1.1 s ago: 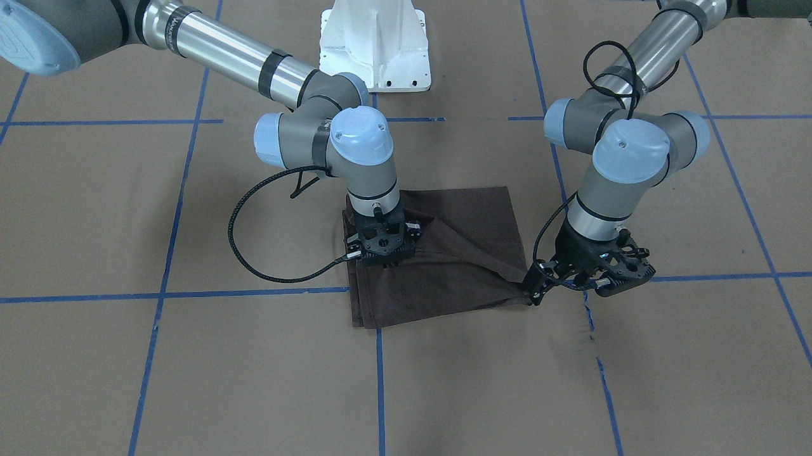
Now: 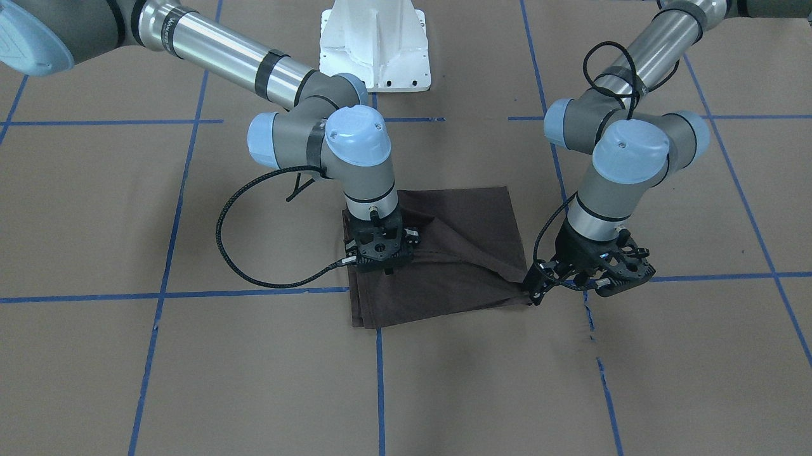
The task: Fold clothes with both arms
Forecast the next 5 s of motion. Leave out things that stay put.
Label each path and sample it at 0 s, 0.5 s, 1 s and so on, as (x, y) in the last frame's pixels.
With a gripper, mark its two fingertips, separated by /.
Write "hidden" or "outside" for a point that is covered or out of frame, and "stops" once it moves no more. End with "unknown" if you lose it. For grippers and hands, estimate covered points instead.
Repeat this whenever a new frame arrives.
robot's left gripper: (576, 287)/(535, 301) (575, 287)/(535, 301) (575, 287)/(535, 301) (576, 288)/(535, 301) (576, 287)/(535, 301) (576, 288)/(536, 301) (576, 287)/(535, 301) (576, 287)/(535, 301) (576, 288)/(535, 302) (579, 290)/(537, 302) (678, 307)/(626, 310)
robot's right gripper: (392, 269)/(392, 269) (386, 277)/(385, 277) (390, 271)/(380, 273) (392, 266)/(378, 269) (393, 264)/(378, 267) (395, 261)/(380, 264) (389, 262)/(387, 263) (386, 269)/(385, 269) (372, 293)/(371, 293) (366, 306)/(340, 310) (234, 330)/(177, 341)

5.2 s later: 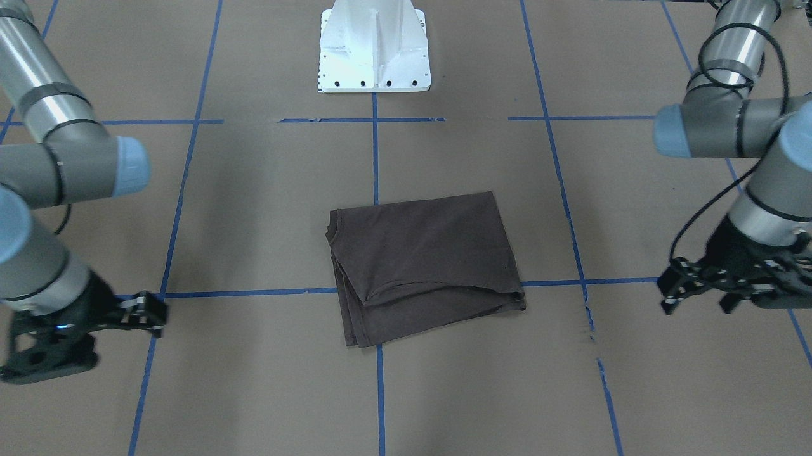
robot's left gripper: (764, 309)/(706, 307) outside outside outside outside outside outside outside outside outside outside
robot's right gripper: (131, 334)/(68, 348) outside outside outside outside outside outside outside outside stops

